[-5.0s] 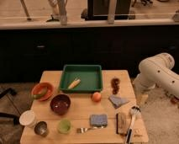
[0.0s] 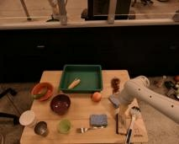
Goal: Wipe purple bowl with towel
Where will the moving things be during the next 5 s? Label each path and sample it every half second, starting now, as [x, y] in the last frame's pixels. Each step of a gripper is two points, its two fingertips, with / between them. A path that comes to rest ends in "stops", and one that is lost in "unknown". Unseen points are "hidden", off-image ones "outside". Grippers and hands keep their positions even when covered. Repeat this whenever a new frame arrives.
gray-blue towel: [118, 101] [118, 101] [118, 100] [117, 100] [117, 100] [117, 99] [117, 99] [117, 98] [116, 98] stops
robot's right gripper: [120, 113]/[113, 95] [119, 111]/[113, 93] [120, 110]/[114, 92] [122, 110]/[117, 92] [119, 111]/[114, 94] [119, 111]/[114, 95] [118, 110]/[114, 98] [117, 107]/[116, 103] [117, 103]/[117, 101] [117, 101]/[116, 100] [117, 100]/[116, 98]

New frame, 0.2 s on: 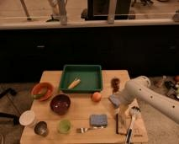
gray-blue towel: [118, 101] [118, 101] [118, 100] [117, 100] [117, 99] [117, 99] [117, 99] [117, 98] [116, 98] [116, 97] [114, 97]
robot's right gripper: [120, 113]/[113, 95] [119, 110]/[113, 92] [121, 109]/[115, 92] [122, 110]/[117, 93] [120, 111]/[114, 94] [118, 111]/[114, 96] [118, 109]/[115, 100] [117, 105]/[116, 104] [117, 102]/[117, 101] [117, 101]/[117, 99] [117, 99]/[116, 98]

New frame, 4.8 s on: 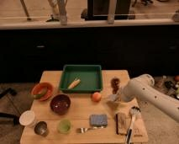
gray-blue towel: [116, 97] [110, 98] [105, 98] [99, 99] [94, 100] [88, 100] [83, 101] [77, 101] [72, 102] [66, 103] [60, 103]
robot's right gripper: [117, 100]/[116, 98] [114, 99]/[113, 97] [111, 98]/[110, 96] [106, 98]/[105, 96] [100, 98]/[99, 97] [93, 99]/[92, 97] [84, 100]/[83, 99] [78, 101]/[77, 100] [72, 103]/[70, 102] [67, 104]/[65, 103] [62, 104]/[61, 103]

